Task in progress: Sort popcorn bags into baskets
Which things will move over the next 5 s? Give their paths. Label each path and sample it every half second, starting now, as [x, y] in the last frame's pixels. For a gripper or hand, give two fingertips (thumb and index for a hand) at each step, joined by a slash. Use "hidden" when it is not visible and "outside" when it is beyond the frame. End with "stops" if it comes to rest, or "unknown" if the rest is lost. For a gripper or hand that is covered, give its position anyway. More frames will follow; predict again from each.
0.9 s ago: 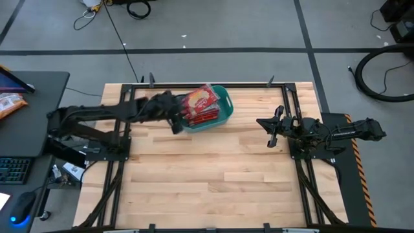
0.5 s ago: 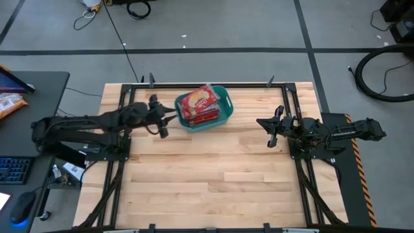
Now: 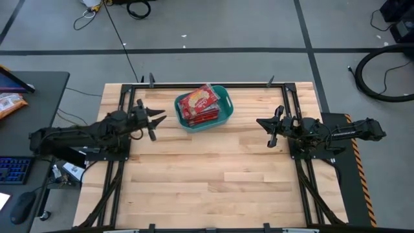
left gripper: [166, 111]/[167, 116] [162, 115]/[163, 120] [159, 118]/[160, 124] stops
human hand: outside outside outside outside outside [1, 230]/[10, 226] [3, 211]/[16, 207] [5, 206]/[19, 195] stops

